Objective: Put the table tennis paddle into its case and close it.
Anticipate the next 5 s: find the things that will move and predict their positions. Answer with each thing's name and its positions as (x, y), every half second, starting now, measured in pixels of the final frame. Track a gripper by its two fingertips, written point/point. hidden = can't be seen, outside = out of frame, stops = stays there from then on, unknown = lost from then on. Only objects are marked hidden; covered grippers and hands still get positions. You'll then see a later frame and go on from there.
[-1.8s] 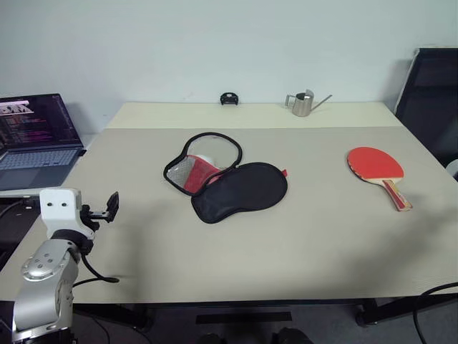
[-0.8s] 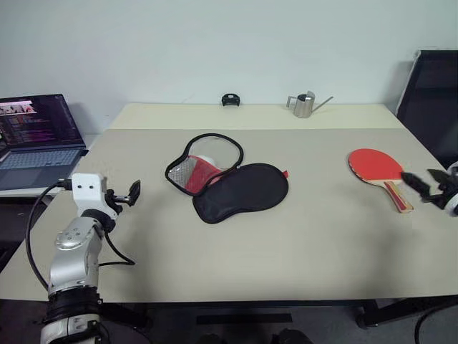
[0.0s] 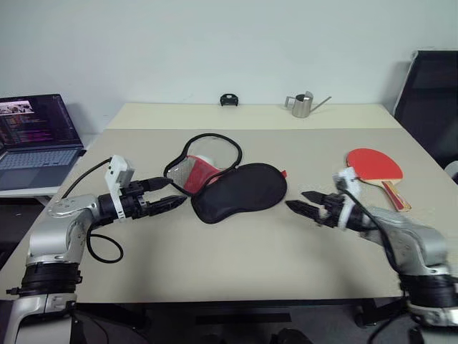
red and black paddle case: (224, 179) (223, 178) (224, 176) (224, 173) (241, 185) (252, 184) (254, 181) (253, 183) stops
white plush keychain: (203, 163) (203, 163) (203, 163) (203, 163) (210, 165) (216, 166) stops
left gripper: (188, 197)/(173, 181) (188, 191)/(175, 171) (191, 191)/(177, 171) (193, 193)/(180, 173) (202, 204)/(191, 182) (211, 210)/(199, 186) (216, 210)/(204, 185) (218, 209)/(206, 185) stops
right gripper: (285, 202)/(301, 193) (266, 201)/(285, 198) (240, 200)/(256, 198) (253, 189)/(256, 187) (278, 197)/(281, 194) (294, 186)/(297, 183) (296, 174)/(299, 172) (302, 168)/(304, 166) (309, 164)/(311, 161) stops

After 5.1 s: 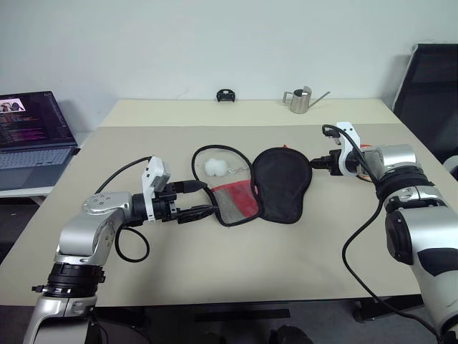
red and black paddle case: (253, 185) (253, 185) (253, 185) (253, 185) (253, 185) (253, 185) (255, 186) (259, 190) (264, 194) (266, 192) (268, 191)
left gripper: (219, 208)/(208, 185) (227, 203)/(217, 180) (227, 202)/(217, 179) (227, 201)/(217, 178) (227, 201)/(217, 178) (226, 202)/(216, 179) (226, 202)/(216, 179) (227, 202)/(217, 180) (227, 203)/(217, 180) (229, 203)/(220, 180) (233, 203)/(223, 180)
right gripper: (309, 164)/(311, 161) (307, 186)/(314, 182) (297, 190)/(312, 186) (291, 195)/(311, 190) (281, 201)/(302, 196) (285, 201)/(303, 195) (288, 204)/(301, 199) (298, 206)/(308, 201) (309, 207)/(314, 203) (320, 196)/(326, 192) (337, 184)/(349, 181)

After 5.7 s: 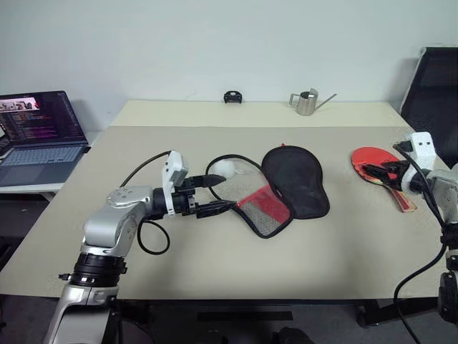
red table tennis paddle: (378, 171) (378, 171) (378, 171) (377, 170) (374, 169) (350, 185) (348, 195) (347, 196) (346, 196) (353, 192) (346, 181)
left gripper: (237, 203)/(227, 179) (244, 200)/(234, 175) (247, 198)/(237, 172) (248, 196)/(238, 170) (246, 197)/(237, 171) (243, 211)/(236, 183) (247, 213)/(241, 185) (248, 216)/(241, 188) (246, 215)/(239, 187) (237, 214)/(229, 187) (231, 214)/(222, 187)
right gripper: (361, 167)/(381, 164) (375, 178)/(395, 174) (378, 186)/(397, 181) (379, 191)/(396, 186) (379, 191)/(389, 188) (360, 212)/(371, 209) (356, 224)/(369, 221) (351, 220)/(368, 217) (343, 215)/(364, 211) (352, 212)/(369, 209) (347, 203)/(361, 200)

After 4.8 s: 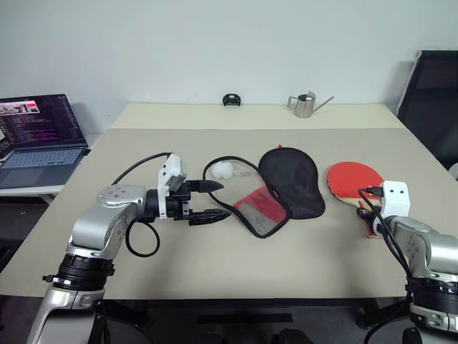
red table tennis paddle: (357, 190) (317, 167) (292, 168) (290, 170) (288, 166) (289, 168) (291, 168) (292, 171) stops
right gripper: (357, 210)/(371, 208) (322, 191)/(334, 188) (299, 192)/(311, 189) (295, 191)/(307, 188) (292, 187)/(305, 184) (288, 188)/(308, 184) (291, 191)/(311, 186) (295, 194)/(314, 189) (292, 195)/(312, 190) (282, 192)/(305, 187) (278, 193)/(302, 187)

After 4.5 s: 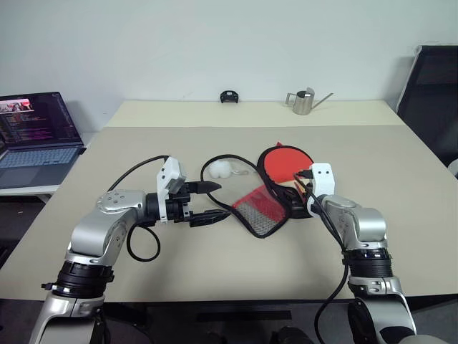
red and black paddle case: (270, 189) (270, 189) (270, 189) (270, 189) (270, 188) (290, 175) (295, 178) (296, 180) (293, 180) (288, 180) (286, 182)
left gripper: (232, 212)/(222, 186) (232, 212)/(221, 186) (230, 210)/(218, 186) (226, 207)/(212, 188) (230, 205)/(214, 188) (288, 167)/(269, 150) (297, 153)/(279, 137) (252, 176)/(239, 154) (230, 180)/(217, 156) (228, 178)/(215, 154) (219, 196)/(208, 170)
right gripper: (282, 192)/(305, 187) (278, 193)/(302, 187) (285, 192)/(306, 182) (295, 190)/(312, 174) (304, 188)/(318, 166) (313, 181)/(330, 160) (322, 178)/(344, 162) (313, 180)/(334, 169) (304, 187)/(324, 181) (299, 188)/(316, 181) (296, 192)/(307, 187)

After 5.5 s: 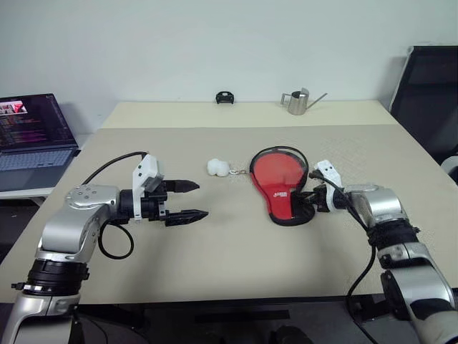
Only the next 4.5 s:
red and black paddle case: (283, 185) (269, 212) (265, 225) (264, 232) (264, 239) stops
red table tennis paddle: (281, 178) (267, 201) (263, 212) (262, 218) (261, 223) stops
white plush keychain: (219, 168) (224, 170) (226, 176) (228, 179) (229, 183) (230, 183) (230, 183) (232, 183) (235, 184) (237, 184)
left gripper: (209, 213)/(200, 186) (212, 244)/(208, 213) (215, 255)/(212, 222) (218, 258)/(215, 225) (221, 261)/(218, 227) (223, 256)/(220, 224) (214, 218)/(198, 196) (204, 196)/(183, 180) (223, 189)/(203, 175) (240, 187)/(225, 177)
right gripper: (292, 197)/(298, 193) (277, 225)/(282, 221) (274, 238)/(278, 234) (272, 246)/(277, 242) (270, 254)/(275, 249) (283, 243)/(299, 234) (266, 220)/(283, 202) (250, 224)/(265, 205) stops

